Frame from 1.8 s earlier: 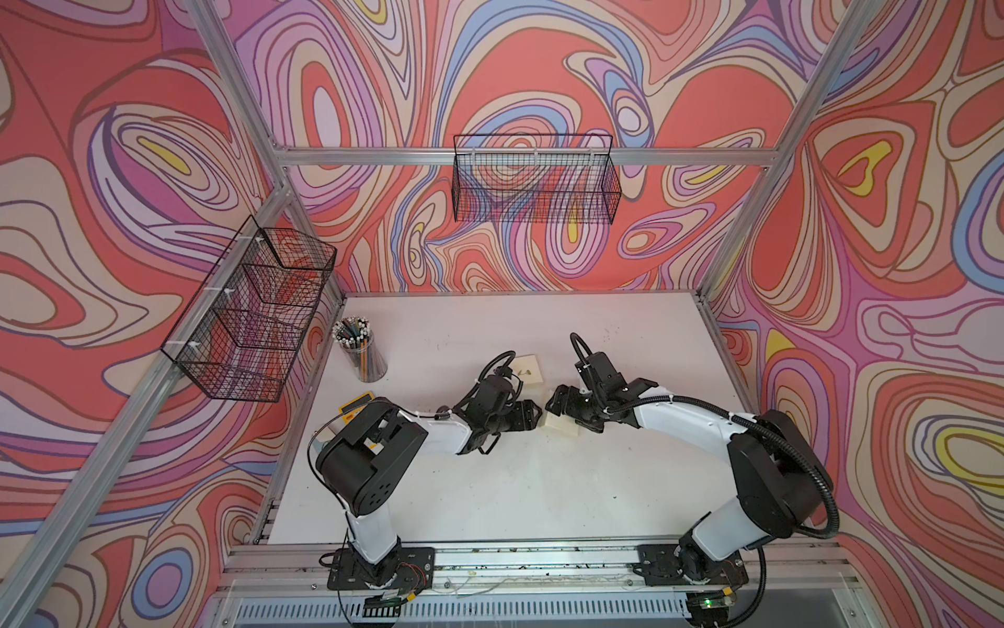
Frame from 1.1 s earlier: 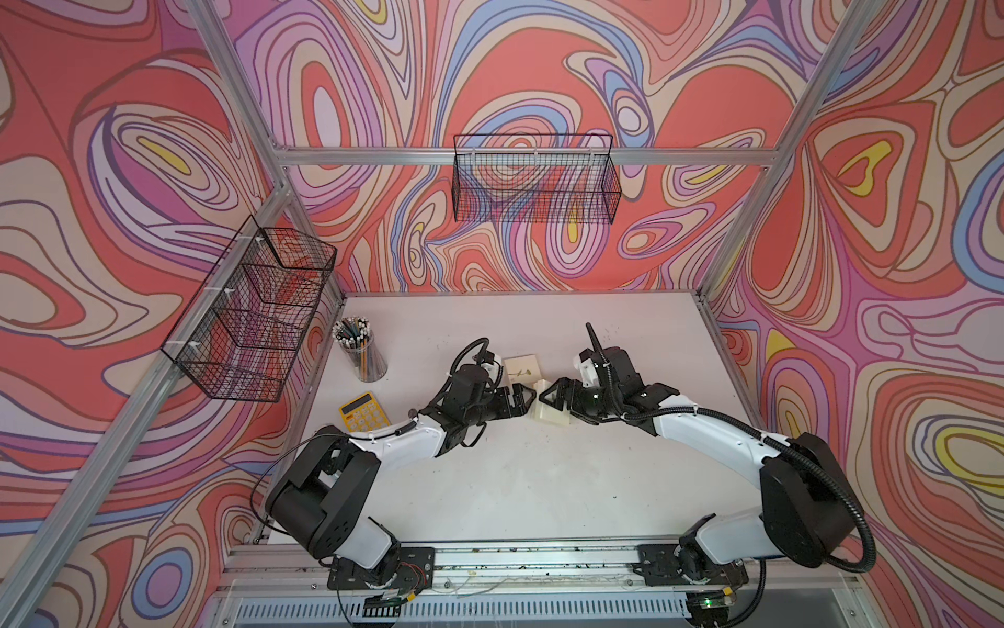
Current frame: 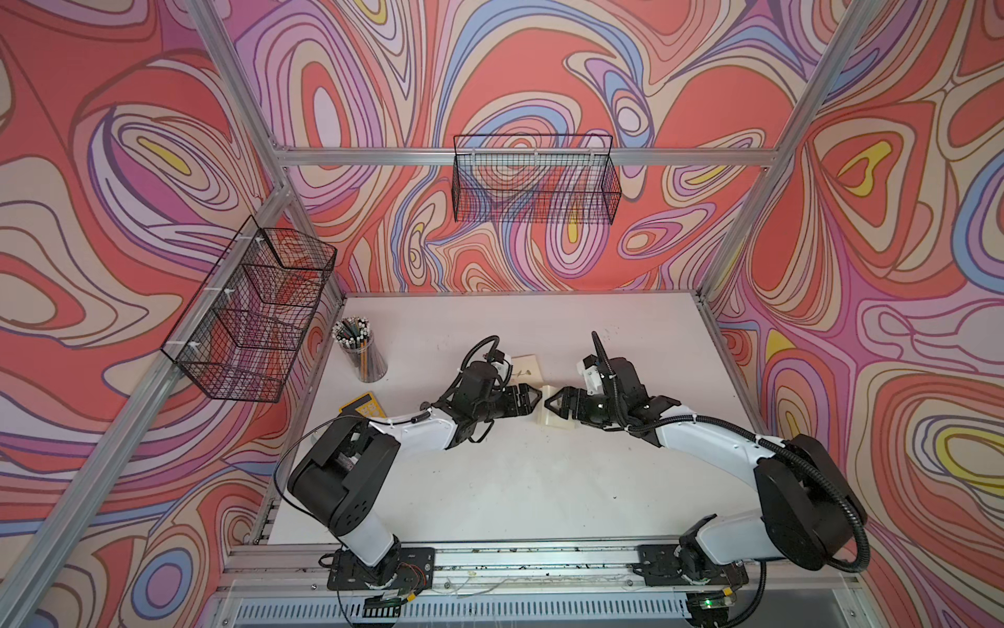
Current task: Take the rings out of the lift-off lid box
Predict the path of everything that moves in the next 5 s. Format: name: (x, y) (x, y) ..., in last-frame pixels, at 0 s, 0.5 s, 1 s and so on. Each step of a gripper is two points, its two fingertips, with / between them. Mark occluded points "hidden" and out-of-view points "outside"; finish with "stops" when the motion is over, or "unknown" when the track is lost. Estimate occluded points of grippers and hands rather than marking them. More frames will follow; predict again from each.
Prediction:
cream box lid: (557, 408) (563, 413) (565, 413) (563, 406) (555, 400) (561, 389) (584, 384) (599, 392) hidden hidden hidden
right gripper: (544, 402)/(562, 418) (551, 410)/(568, 424) (555, 408)/(571, 422) (554, 401)/(571, 417) (547, 394)/(565, 412) (553, 383)/(571, 401) (573, 377)/(588, 392) (579, 386)/(590, 398) (572, 394)/(578, 408) (566, 403)/(568, 418) (565, 413)/(567, 426)

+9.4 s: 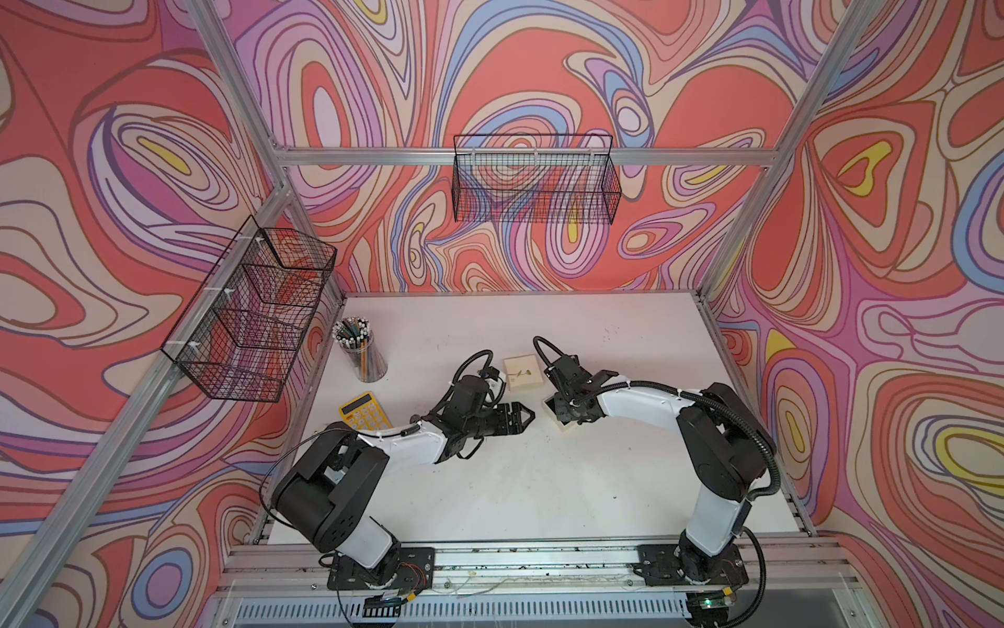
left gripper: (532, 421)/(535, 411) (532, 421)/(536, 411) (533, 421)/(536, 411) (533, 420)/(537, 411) (533, 419)/(537, 410) (537, 411)/(541, 402) (541, 403)/(545, 394) (544, 400)/(547, 391) (547, 405)/(551, 396) stops
right gripper: (559, 414)/(562, 421) (578, 413)/(581, 419) (597, 412)/(600, 417) (612, 412)/(615, 417) (612, 418)/(615, 422) (588, 412)/(592, 422) (565, 406)/(569, 421) (557, 408)/(562, 424) stops

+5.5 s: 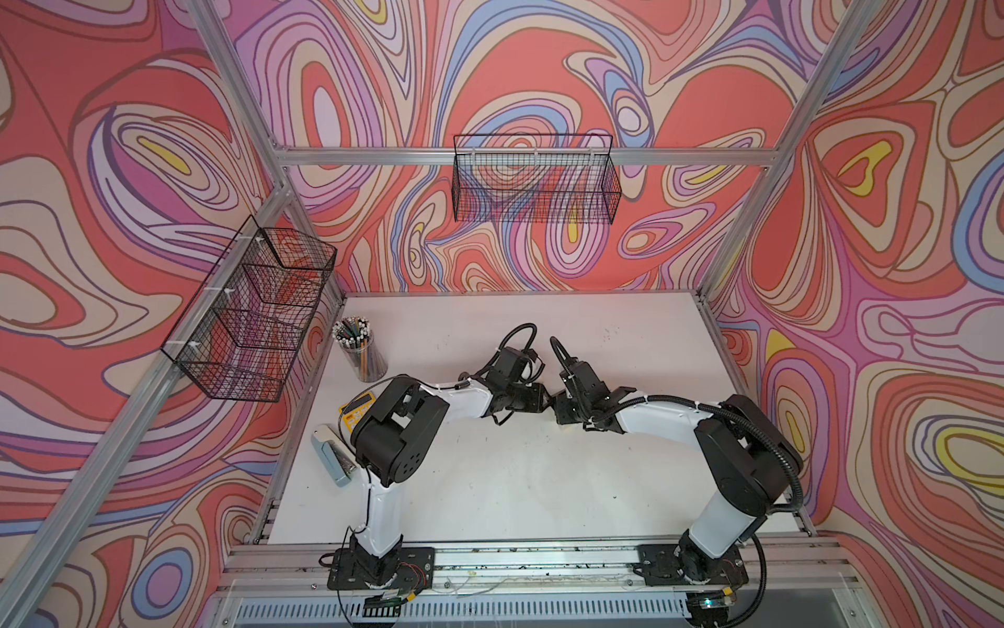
cream box base with black insert: (565, 408) (566, 410) (571, 413) (573, 414) (575, 413) (577, 411) stops
left gripper: (552, 405)/(554, 397) (555, 407)/(557, 397) (560, 407)/(562, 397) (560, 407)/(562, 398) (563, 409)/(564, 399) (567, 411)/(569, 400) stops
right gripper: (554, 408)/(559, 422) (555, 410)/(560, 424) (560, 411)/(563, 424) (561, 411)/(564, 424) (566, 409)/(569, 422) (570, 407)/(573, 420) (575, 405)/(577, 418) (581, 404)/(583, 416) (589, 402)/(590, 415) (593, 402)/(594, 413) (596, 399)/(597, 409)

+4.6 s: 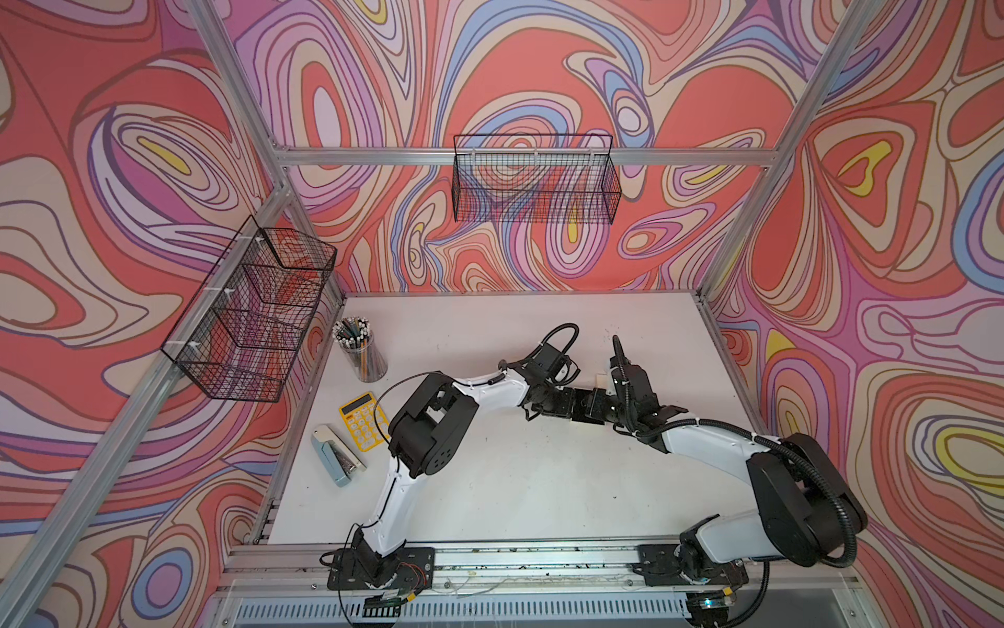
left gripper: (574, 413)/(576, 399) (571, 411)/(573, 396) (562, 416)/(565, 397) (558, 419)/(563, 400) (558, 419)/(564, 399) (543, 419)/(550, 392) (526, 424)/(532, 396) stops
right gripper: (593, 402)/(595, 413) (596, 399)/(598, 408) (626, 394)/(629, 400) (635, 409)/(638, 414) (630, 408)/(634, 415) (616, 377)/(613, 395) (590, 364)/(585, 390) stops

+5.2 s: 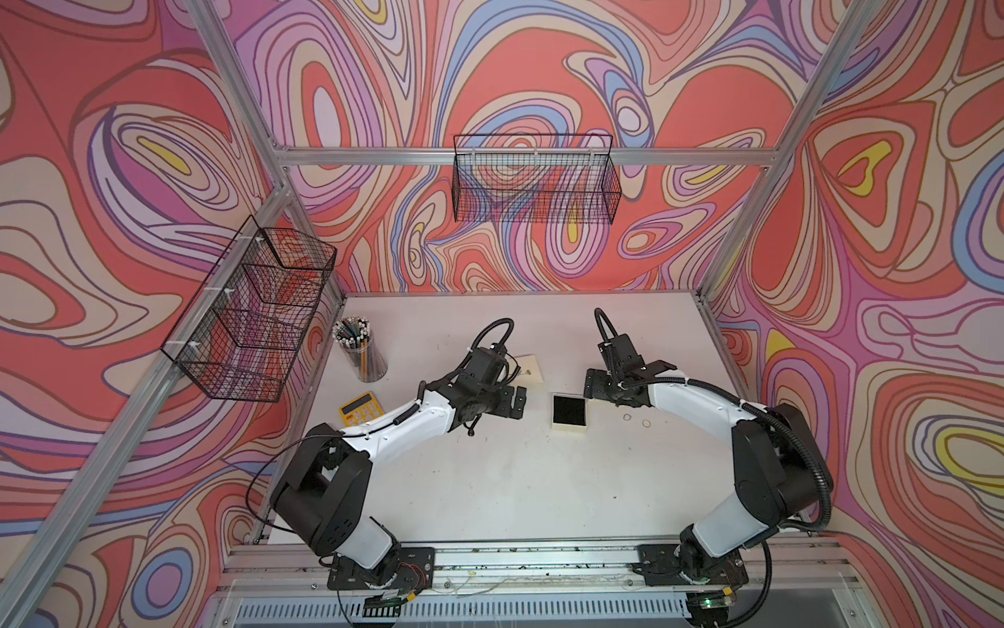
cream box lid: (610, 389) (583, 401) (571, 404) (566, 405) stops
right gripper: (588, 371)/(584, 397) (566, 383)/(564, 412) (555, 385)/(552, 414) (550, 385)/(547, 415) (547, 387)/(546, 417) stops

